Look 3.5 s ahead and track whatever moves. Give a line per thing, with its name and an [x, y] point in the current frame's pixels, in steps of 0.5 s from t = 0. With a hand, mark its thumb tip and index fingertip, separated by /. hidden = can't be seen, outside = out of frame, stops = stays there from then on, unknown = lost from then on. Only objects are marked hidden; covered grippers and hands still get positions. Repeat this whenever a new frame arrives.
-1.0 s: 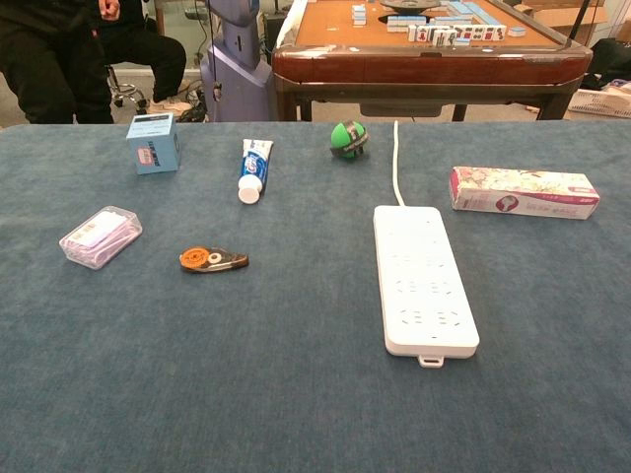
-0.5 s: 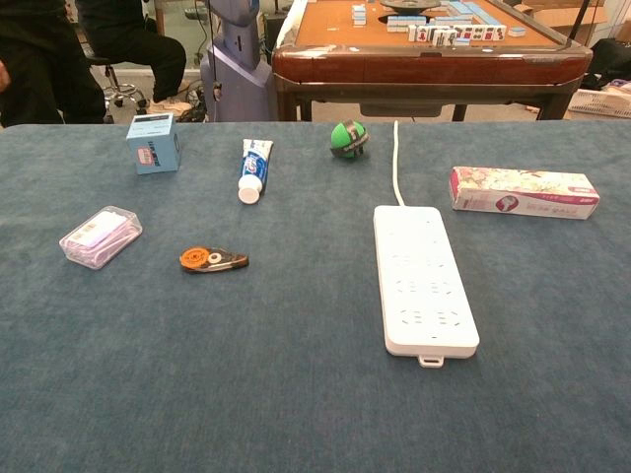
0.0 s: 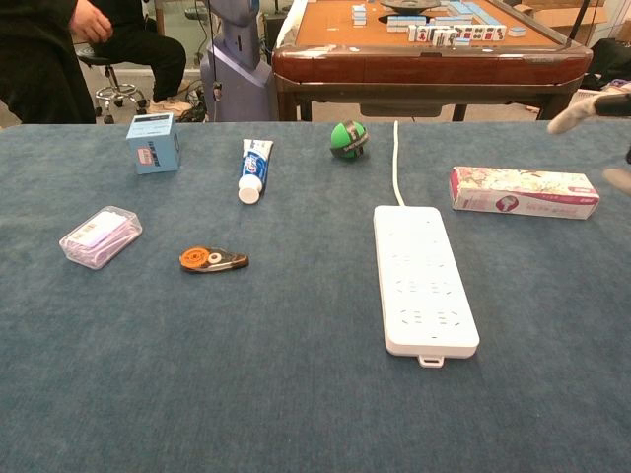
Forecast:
five-fingered robot hand: [604, 173]/[550, 131] [498, 181]/[460, 170] [460, 201]/[428, 201] [445, 213]/[416, 214] [442, 216]/[414, 219] [438, 218]/[412, 223] [451, 193]/[420, 197] [472, 160]/[431, 160]
human hand on the left: [108, 25]/[110, 35] [54, 80]/[68, 88] [86, 105]/[94, 113] [86, 110]/[94, 118] [85, 113]/[96, 120] [85, 115]/[98, 121] [84, 114]/[98, 123] [82, 108]/[95, 122]

